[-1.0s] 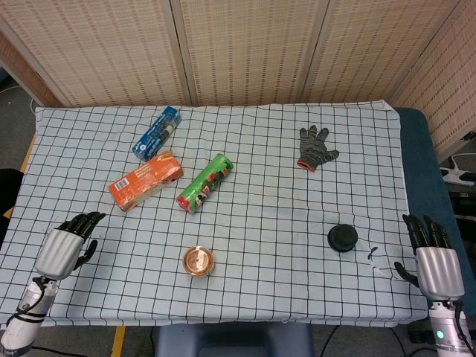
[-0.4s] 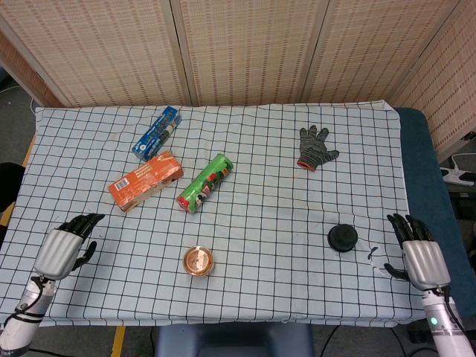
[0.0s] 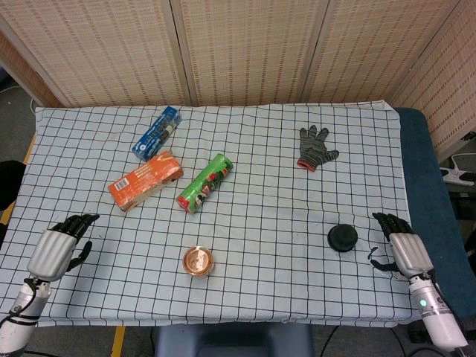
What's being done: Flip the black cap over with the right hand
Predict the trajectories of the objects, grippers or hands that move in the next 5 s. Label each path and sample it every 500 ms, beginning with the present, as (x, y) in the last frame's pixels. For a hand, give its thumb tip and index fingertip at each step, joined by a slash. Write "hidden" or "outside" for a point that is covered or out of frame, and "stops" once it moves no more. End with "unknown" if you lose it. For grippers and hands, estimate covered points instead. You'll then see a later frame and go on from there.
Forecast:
black cap (dice cup cover): (343, 237) (343, 237) (341, 239) (342, 238) (337, 230) (340, 223) (364, 219) (344, 218) (345, 221) (357, 220) (354, 221)
black round dice tray: (342, 238) (342, 238) (341, 239) (341, 238) (335, 230) (336, 223) hidden (345, 218) (341, 220) (358, 219) (354, 221)
right robot hand: (371, 261)/(373, 214) (347, 260)/(343, 218) (341, 256)/(337, 218) (340, 254)/(339, 221) (334, 246)/(334, 215) (334, 239)/(334, 207) (363, 234)/(361, 202) (342, 235)/(341, 203) (336, 236)/(339, 204) (354, 235)/(353, 205) (352, 237)/(350, 206)

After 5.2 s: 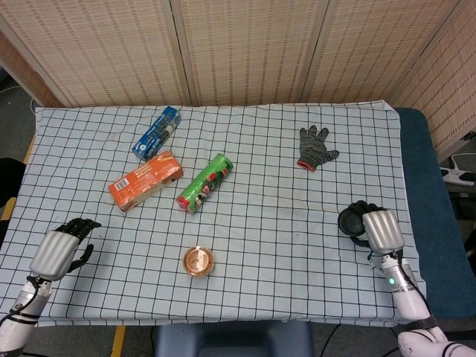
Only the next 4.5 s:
black cap (dice cup cover): (353, 222) (336, 225) (333, 230) (333, 229) (330, 227) (330, 227) (332, 226) (352, 231) (390, 255) (405, 280)
black round dice tray: (353, 222) (335, 224) (332, 230) stops
right robot hand: (351, 237)/(349, 207) (334, 241)/(332, 209) (331, 246)/(329, 215) (335, 246)/(333, 210) (341, 242)/(339, 201) (337, 240)/(335, 199) (335, 238)/(335, 207) (350, 242)/(354, 217) (374, 243)/(378, 223) (374, 234)/(376, 219)

